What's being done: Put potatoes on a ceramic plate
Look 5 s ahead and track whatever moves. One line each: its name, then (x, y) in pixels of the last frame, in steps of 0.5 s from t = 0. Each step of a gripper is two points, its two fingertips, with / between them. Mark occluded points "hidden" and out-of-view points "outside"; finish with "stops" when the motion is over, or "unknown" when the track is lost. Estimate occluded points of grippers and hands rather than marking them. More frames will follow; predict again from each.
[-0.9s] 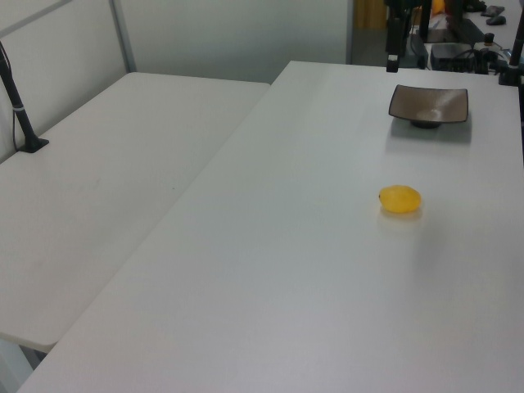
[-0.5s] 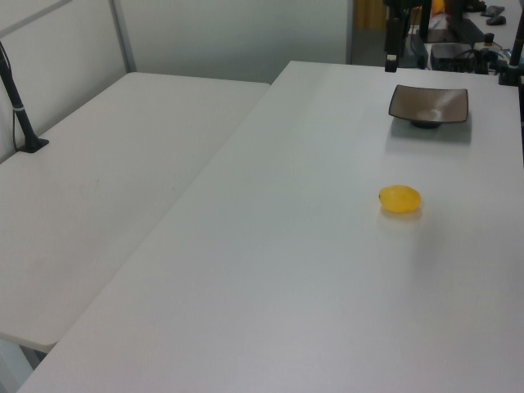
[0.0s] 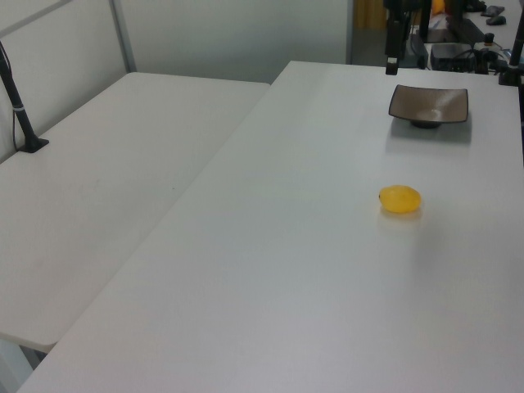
yellow potato: (400, 199) (400, 199) (400, 199) (400, 199) (400, 199) (400, 199) (400, 200) (399, 191) (399, 142) (407, 87) (425, 73)
gripper: (398, 61)/(391, 75) (406, 70)/(405, 85) (410, 110)/(412, 128) (404, 145)/(407, 165) (397, 171)/(399, 192) (395, 184)/(397, 206) (399, 194)/(403, 215) (399, 193)/(401, 209) (400, 140)/(401, 155) (408, 89)/(408, 101) (428, 73)/(429, 84)

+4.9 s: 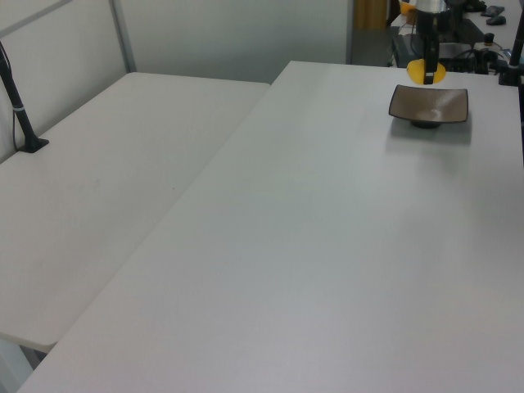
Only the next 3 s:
yellow potato: (426, 71) (423, 85) (423, 103) stops
gripper: (426, 74)/(427, 85) (424, 85)/(425, 97) (423, 103)/(424, 114) (423, 100)/(424, 117) (427, 59)/(428, 76) (447, 12)/(445, 25) (431, 19)/(424, 30)

